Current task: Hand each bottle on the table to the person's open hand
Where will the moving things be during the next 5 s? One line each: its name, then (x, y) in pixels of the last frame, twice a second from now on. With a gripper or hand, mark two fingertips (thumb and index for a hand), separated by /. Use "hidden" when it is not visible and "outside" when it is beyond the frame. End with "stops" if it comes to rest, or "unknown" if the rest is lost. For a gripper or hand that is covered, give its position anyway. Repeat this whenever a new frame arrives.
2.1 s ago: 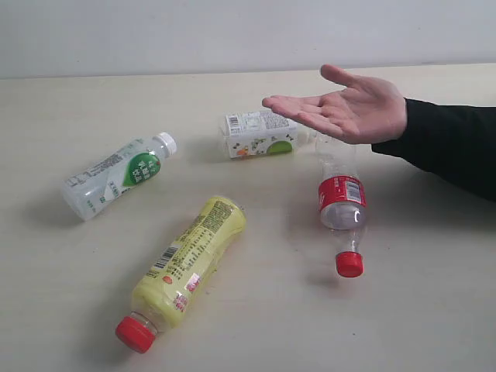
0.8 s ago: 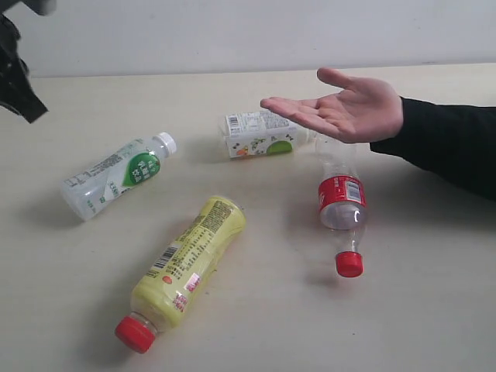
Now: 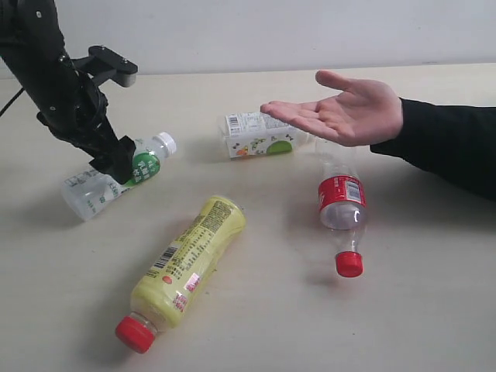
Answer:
white bottle with green label: (119, 176) (119, 176) (119, 176) (119, 176) (102, 137) (191, 95) (320, 84) (346, 105) (339, 96) (347, 108) (349, 118)
person's hand: (317, 75)/(270, 102) (316, 76)/(270, 104) (316, 78)/(269, 105) (315, 80)/(268, 105) (314, 78)/(268, 108) (317, 81)/(267, 111) (324, 88)/(266, 120) (341, 95)/(268, 130) (342, 96)/(270, 130) (348, 95)/(271, 129) (351, 98)/(274, 132)
robot's left gripper: (90, 143)/(130, 181) (100, 154)/(139, 190) (103, 162)/(139, 200) (110, 169)/(132, 191) (93, 148)/(129, 159) (134, 58)/(183, 57) (317, 87)/(377, 67) (339, 124)/(390, 105) (316, 100)/(372, 82) (322, 130)/(374, 115) (338, 130)/(389, 112)

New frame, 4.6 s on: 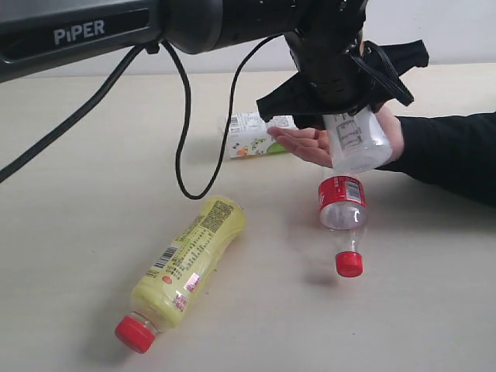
white bottle with green label: (349, 111) (349, 120) (350, 130) (351, 135) (351, 136) (345, 133) (343, 131) (343, 132) hidden hidden hidden
person's hand: (349, 95)/(271, 129) (351, 99)/(274, 133) (354, 103)/(278, 136) (356, 106)/(279, 139) (357, 107)/(280, 141) (357, 105)/(281, 139) (350, 100)/(274, 125) (341, 105)/(274, 124) outside outside outside
robot's left gripper: (327, 125)/(380, 107) (336, 135)/(386, 117) (329, 144)/(379, 127) (335, 155)/(386, 137) (334, 157)/(392, 140) (330, 160)/(400, 141) (325, 131)/(397, 108) (330, 44)/(331, 44) (249, 17)/(250, 17) (157, 236)/(157, 236) (150, 258)/(150, 259)

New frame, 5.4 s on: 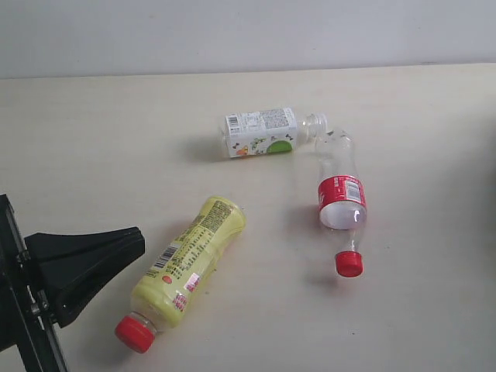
person's hand: outside outside outside outside outside (370, 5)/(323, 27) (346, 36)/(298, 73) (316, 76)/(263, 133) stops
robot's left gripper: (150, 253)/(151, 254) (150, 254)/(151, 254) (151, 254)/(151, 255) (152, 258)/(153, 259) (153, 258)/(153, 259) (153, 256)/(153, 256) (144, 223)/(144, 224) (111, 61)/(111, 61) outside (116, 197)/(145, 217) (171, 199)/(211, 231)

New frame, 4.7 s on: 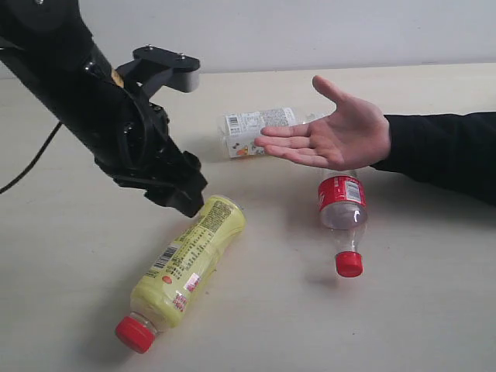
yellow bottle with red cap: (185, 268) (185, 268) (181, 267) (182, 244) (214, 193) (272, 150) (331, 106) (343, 91) (329, 127) (328, 143) (334, 144)
person's hand: (315, 78)/(262, 131) (317, 78)/(263, 130) (317, 78)/(263, 130) (316, 78)/(263, 130) (320, 81)/(264, 129) (329, 88)/(266, 128) (337, 94)/(267, 127) (341, 99)/(268, 126) (341, 106)/(273, 141) (345, 111)/(274, 151) (354, 114)/(275, 154)
robot's left gripper: (161, 189)/(198, 216) (166, 216)/(210, 252) (163, 245)/(208, 282) (166, 256)/(200, 286) (197, 161)/(242, 183) (280, 119)/(334, 116) (338, 101)/(393, 80) (331, 115)/(383, 88) (311, 152)/(358, 134) (319, 157)/(367, 145) (322, 162)/(373, 148)

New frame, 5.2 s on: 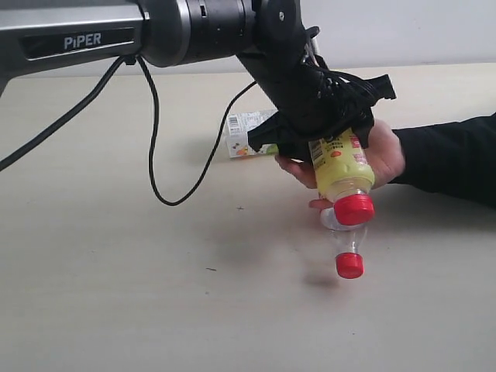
yellow bottle with red cap: (336, 144) (334, 142) (347, 129) (413, 75) hidden hidden hidden hidden hidden hidden hidden
person's hand: (358, 115)/(276, 155) (352, 116)/(275, 149) (358, 104)/(293, 127) (412, 45)/(387, 47) outside outside outside outside outside outside (405, 0)/(360, 2)
robot's left gripper: (324, 165)/(375, 149) (315, 172)/(383, 151) (295, 134)/(367, 108) (259, 25)/(262, 24) (255, 34)/(257, 34) (213, 46)/(216, 47) (214, 41)/(216, 42) (211, 20)/(213, 21) (210, 6)/(213, 8) outside (210, 2)/(212, 3)

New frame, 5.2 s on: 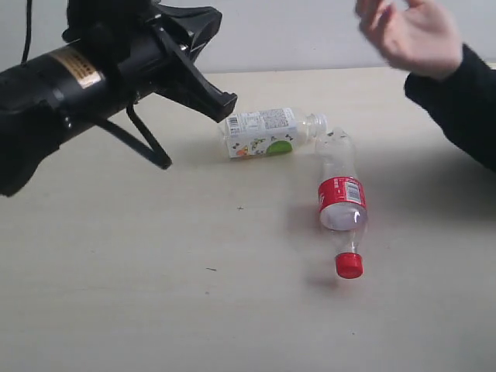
person's hand: (405, 0)/(360, 2) (327, 43)/(283, 60) (316, 64)/(269, 85) (315, 67)/(269, 87) (315, 70)/(272, 87) (313, 76)/(273, 93) (311, 83)/(272, 102) (312, 81)/(272, 101) (314, 73)/(274, 92) stops
robot's left gripper: (233, 30)/(233, 30) outside outside (200, 9)/(201, 9) (177, 42)/(178, 42) (181, 47)/(181, 48) (178, 46)/(179, 47) outside outside outside outside

